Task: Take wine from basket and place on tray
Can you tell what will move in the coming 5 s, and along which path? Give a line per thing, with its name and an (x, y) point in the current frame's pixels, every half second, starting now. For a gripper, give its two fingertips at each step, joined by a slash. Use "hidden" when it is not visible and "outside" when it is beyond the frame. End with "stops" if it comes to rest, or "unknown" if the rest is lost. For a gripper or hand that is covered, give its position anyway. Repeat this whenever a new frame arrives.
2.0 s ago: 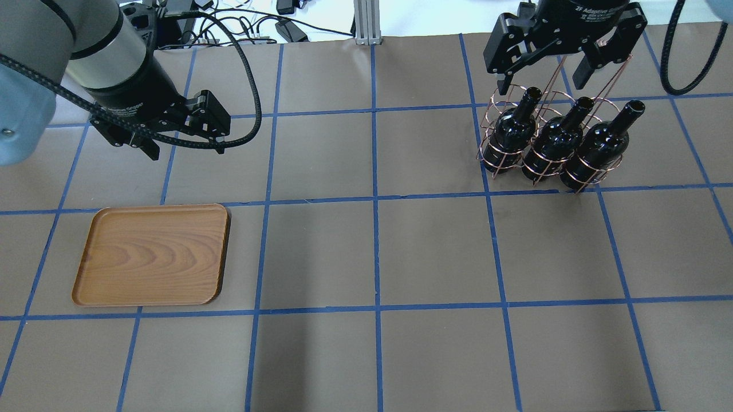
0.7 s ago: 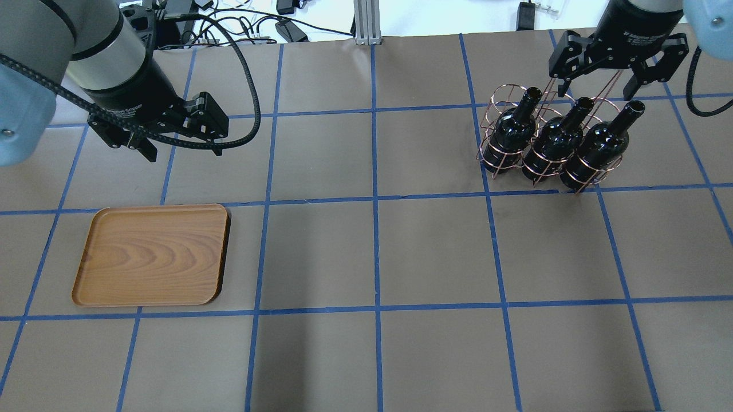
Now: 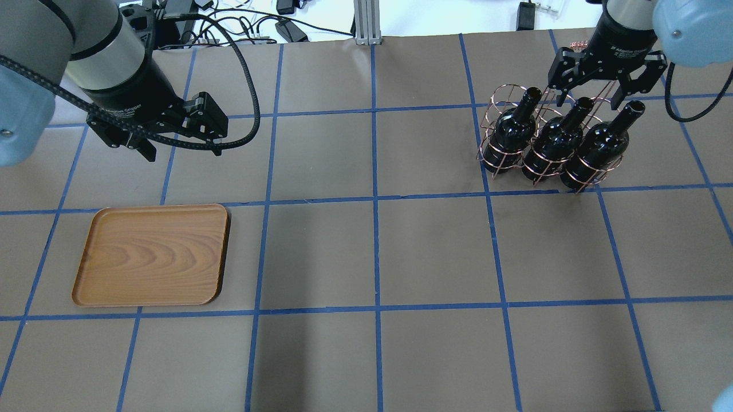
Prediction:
dark wine bottle: (557, 141) (557, 141) (557, 141) (557, 141) (557, 141) (559, 133) (582, 98) (511, 125) (401, 168) (337, 201) (324, 215)
robot's left gripper: (155, 155)/(216, 150) (155, 156)/(216, 150) (155, 156)/(216, 151) (157, 158)/(217, 152) (158, 161)/(217, 155) (158, 161)/(217, 156) (157, 160)/(217, 154) (154, 159)/(214, 153) (150, 158)/(210, 151) (146, 157)/(206, 150) (133, 156)/(194, 150)
robot's right gripper: (562, 101)/(612, 104) (560, 113)/(598, 116) (561, 118)/(594, 119) (561, 117)/(593, 119) (563, 121)/(590, 122) (569, 109)/(588, 110) (600, 53)/(624, 53) (535, 79)/(561, 80) (381, 136)/(403, 138) (325, 173)/(345, 177) (312, 188)/(330, 193)

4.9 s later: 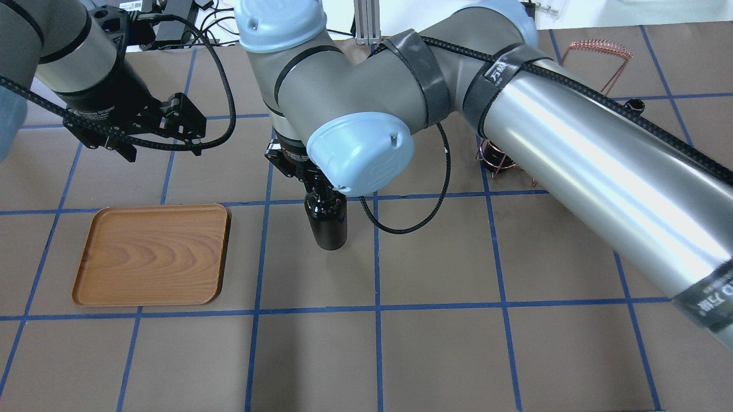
robot's left gripper: (135, 156)/(196, 150) (131, 161)/(191, 156) (121, 162)/(182, 159) (113, 164)/(176, 161) (117, 164)/(179, 160) (148, 159)/(208, 156) (224, 171)/(284, 173) (274, 190)/(329, 193) (289, 199)/(338, 202) (293, 207)/(334, 210) (300, 212)/(326, 214)
robot's right gripper: (314, 188)/(332, 192) (309, 191)/(326, 196) (311, 195)/(328, 201) (307, 198)/(327, 205) (343, 145)/(397, 154) (493, 97)/(561, 94) (517, 105)/(589, 100) (517, 113)/(587, 108) (516, 115)/(586, 110) (502, 103)/(569, 101) (498, 101)/(565, 101)

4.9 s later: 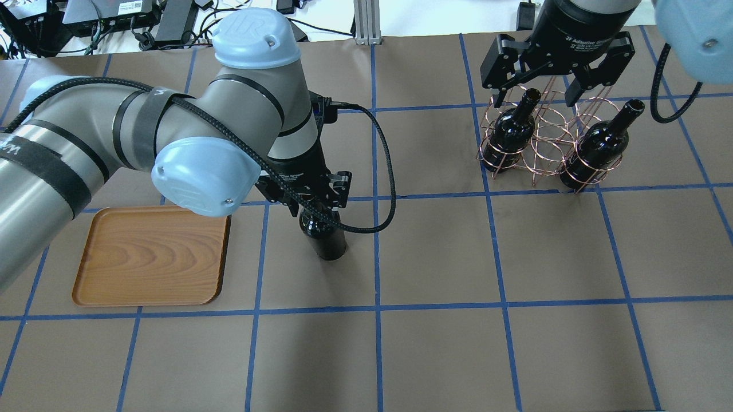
dark wine bottle: (322, 227) (324, 227) (313, 211) (243, 186) (158, 191) (131, 212) (126, 225) stops
robot's left gripper: (295, 211)/(330, 213) (307, 217)/(324, 218) (295, 199)/(312, 200) (214, 167)/(233, 168) (113, 169)/(130, 169) (79, 195)/(96, 195) (77, 207)/(93, 207) (75, 207)/(96, 207) (44, 185)/(97, 182) (92, 153)/(152, 147) (173, 161)/(237, 162)

